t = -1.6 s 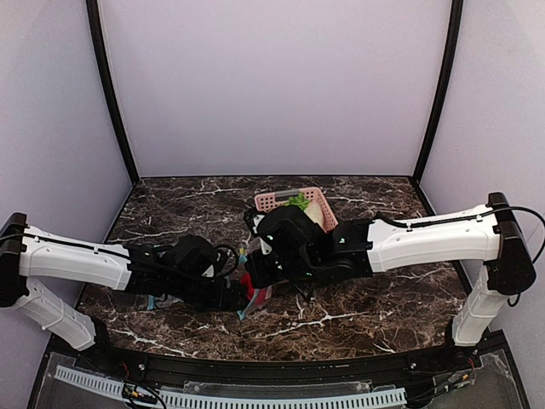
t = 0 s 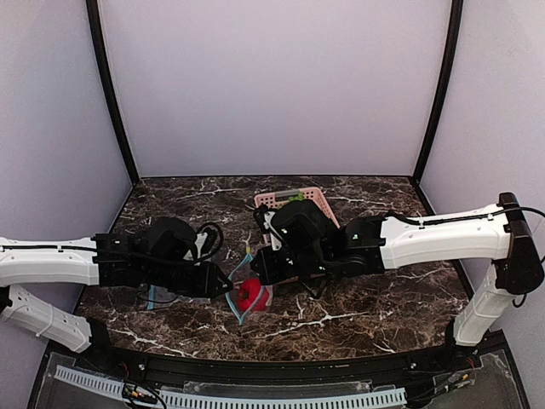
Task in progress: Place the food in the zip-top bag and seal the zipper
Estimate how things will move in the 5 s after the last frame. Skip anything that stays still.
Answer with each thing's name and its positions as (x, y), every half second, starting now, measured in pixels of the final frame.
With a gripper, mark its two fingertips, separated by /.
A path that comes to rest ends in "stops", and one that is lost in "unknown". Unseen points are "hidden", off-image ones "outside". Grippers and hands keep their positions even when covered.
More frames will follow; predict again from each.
clear zip-top bag with blue zipper: (250, 288) (242, 288) (234, 288) stops
red tomato: (252, 294) (242, 295) (232, 296) (230, 296) stops
robot's left gripper: (222, 286)/(231, 286) (228, 287)/(228, 287) (222, 284)/(222, 284) (219, 283)/(219, 283) (219, 282)/(219, 282) (218, 283)/(219, 282) (216, 283)/(216, 282) (215, 281)/(216, 281) (220, 281)/(220, 281) stops
robot's right gripper: (253, 264)/(253, 264) (251, 266)/(254, 265) (260, 250)/(290, 244) (321, 242)/(343, 238) (318, 250)/(337, 243) (318, 251)/(340, 241) (326, 247)/(342, 240) (328, 238)/(340, 235) (328, 234)/(345, 231) (323, 247)/(342, 242) (325, 247)/(338, 243)

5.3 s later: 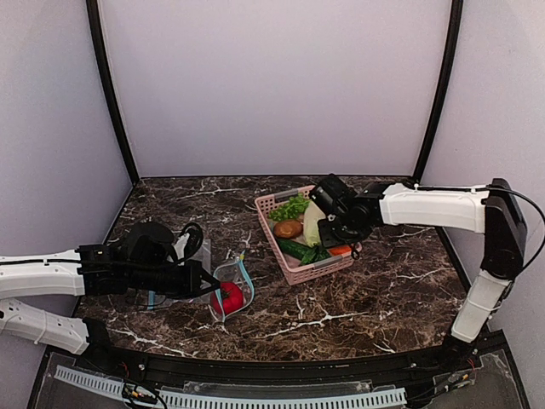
clear zip-top bag with blue zipper: (231, 288) (237, 289) (247, 290) (249, 292) (247, 295) (243, 298) (236, 303) (231, 307) (228, 309) stops
red tomato: (227, 297) (232, 298) (244, 298) (246, 300) (243, 303) (239, 305) (232, 309) (228, 313) (228, 316) (227, 319) (225, 320)
orange fruit: (339, 245) (327, 243) (299, 259) (274, 275) (258, 284) (253, 288) (250, 288) (249, 289) (249, 291) (246, 293) (244, 294)
robot's left gripper: (218, 285)/(219, 285) (224, 287)/(224, 286) (238, 285)/(239, 285) (238, 288)/(238, 288) (237, 290)/(237, 290) (235, 293)/(236, 293) (237, 293)/(237, 293) (242, 291)/(242, 291) (229, 295)/(241, 292) (186, 306)/(203, 298) (188, 318)/(202, 309)
robot's right gripper: (327, 238)/(341, 235) (326, 226)/(338, 225) (302, 249)/(308, 246) (266, 283)/(271, 279) (252, 286)/(257, 280) (247, 283)/(254, 277) (244, 288)/(252, 282) (240, 290)/(247, 284) (243, 294)/(250, 288) stops

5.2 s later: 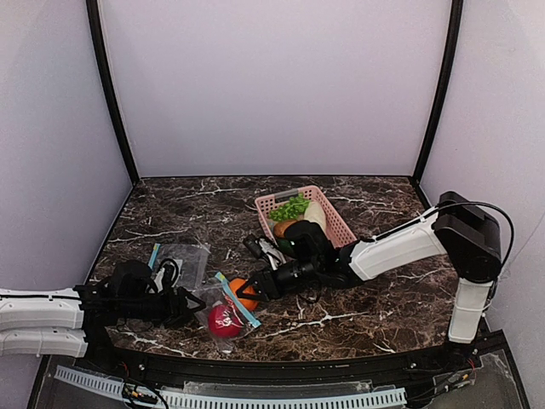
clear zip-top bag with blue zipper: (225, 313) (224, 314) (223, 315) (221, 314) (221, 308) (221, 307) (221, 307) (220, 306) (217, 304) (216, 301) (227, 296)
red tomato: (225, 320) (221, 323) (218, 325) (216, 322) (218, 312) (219, 311) (219, 311) (218, 310) (215, 308) (214, 302) (227, 295)
orange fruit: (244, 294) (237, 296) (230, 298) (236, 291) (251, 270) (300, 245) (302, 250) (298, 257) (298, 259) (298, 259) hidden
robot's left gripper: (192, 314)/(205, 305) (197, 314)/(207, 307) (200, 313)/(209, 306) (202, 312)/(211, 305) (186, 305)/(206, 296) (186, 311)/(207, 300) (190, 318)/(209, 306) (197, 327)/(215, 315) (200, 330)/(214, 320) (203, 329)/(212, 323) (203, 326)/(213, 320)
robot's right gripper: (238, 295)/(245, 290) (232, 292)/(238, 289) (228, 297)/(234, 293) (225, 301)/(232, 298) (242, 271)/(251, 266) (295, 241)/(308, 237) (289, 242)/(318, 233) (239, 316)/(264, 300) (230, 320)/(247, 311) (229, 316)/(234, 314) (234, 312)/(234, 311)

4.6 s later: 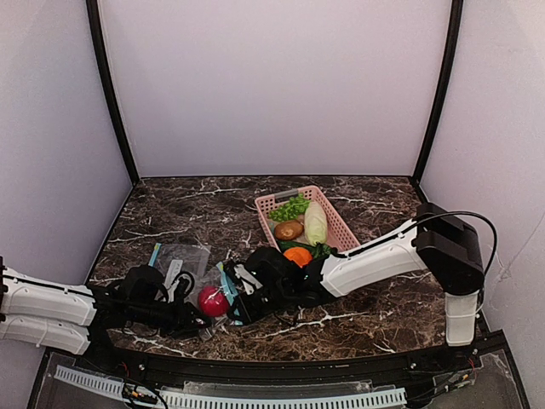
clear zip-top bag with blue zipper: (216, 301) (230, 295) (253, 268) (257, 278) (259, 282) (262, 281) (265, 281) (266, 285) (265, 294) (266, 301) (261, 304)
red tomato: (214, 301) (230, 294) (258, 262) (260, 275) (258, 280) (260, 281) (261, 283) (261, 288) (258, 299) (259, 307) (256, 307)
robot's left gripper: (204, 328)/(211, 324) (200, 323)/(214, 314) (202, 290)/(217, 283) (209, 293)/(226, 288) (210, 265)/(221, 281) (234, 277)/(241, 297) (243, 278)/(248, 288) (247, 281)/(247, 281) (247, 291)/(247, 292) (247, 294)/(247, 295) (250, 299)/(250, 299)
robot's right gripper: (230, 315)/(232, 314) (238, 306)/(239, 306) (258, 273)/(259, 273) (257, 289)/(257, 289) (250, 281)/(250, 281) (249, 275)/(249, 276) (247, 272)/(248, 272) (250, 269)/(261, 274) (274, 275)/(304, 274) (260, 299)/(288, 291) (251, 307)/(277, 298)

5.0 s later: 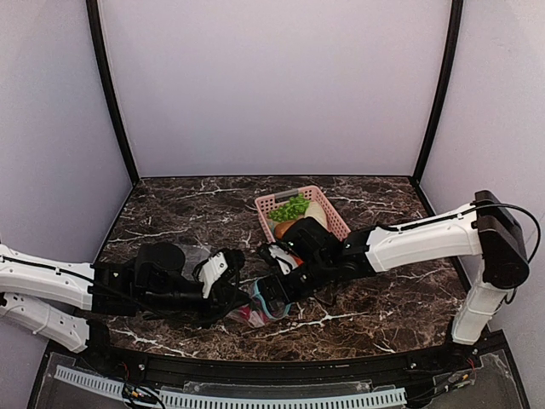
clear zip-top bag with blue zipper: (261, 304) (265, 295) (266, 301) (266, 306) (266, 306) (273, 296) (275, 289) (269, 285) (269, 288) (262, 288) (257, 286)
red tomato: (256, 307) (274, 295) (270, 301) (269, 306) (269, 307) (275, 303) (280, 299) (276, 298) (277, 299) (267, 301) (260, 299)
robot's left gripper: (250, 299)/(250, 299) (241, 291)/(241, 291) (244, 301)/(244, 301) (248, 309)/(249, 310) (247, 308)/(247, 308) (238, 280)/(245, 291) (224, 255)/(248, 265) (231, 286)/(247, 286) (242, 283)/(244, 283) (242, 282)/(242, 282) (231, 276)/(231, 276)
robot's right gripper: (251, 307)/(277, 298) (258, 305)/(287, 294) (260, 295)/(287, 281) (268, 297)/(285, 279) (266, 289)/(268, 286) (282, 284)/(282, 284) (286, 278)/(286, 278) (278, 275)/(279, 275) (278, 277)/(278, 277) (270, 276)/(290, 278) (293, 250)/(314, 250)

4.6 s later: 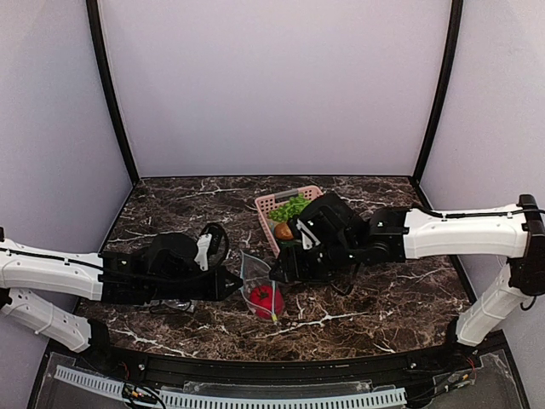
clear zip-top bag with blue zipper: (261, 288) (257, 286) (252, 284) (247, 282) (249, 280) (249, 280) (248, 280) (249, 282) (250, 283) (248, 285) (246, 287)
red tomato: (266, 301) (259, 299) (253, 296) (246, 294) (249, 295) (249, 296) (249, 294) (250, 294) (249, 295) (247, 296) (244, 299)
orange fruit: hidden hidden hidden (298, 259) (298, 259) (299, 253) (303, 227) (277, 253) (256, 272) (247, 273) (243, 276)
robot's left gripper: (241, 282)/(241, 282) (230, 275)/(230, 275) (233, 275)/(234, 275) (238, 278)/(238, 278) (239, 275)/(239, 275) (240, 276)/(240, 276) (236, 275)/(236, 275) (237, 274)/(237, 274) (238, 275)/(238, 275) (238, 278)/(239, 278) (235, 281)/(235, 281)
robot's right gripper: (271, 275)/(293, 276) (293, 248)/(312, 246) (294, 249)/(310, 243) (291, 256)/(306, 250) (292, 262)/(305, 256) (296, 250)/(306, 248) (301, 222)/(312, 221) (268, 260)/(282, 256) (251, 264)/(267, 260) (243, 270)/(258, 266) (231, 275)/(249, 269)

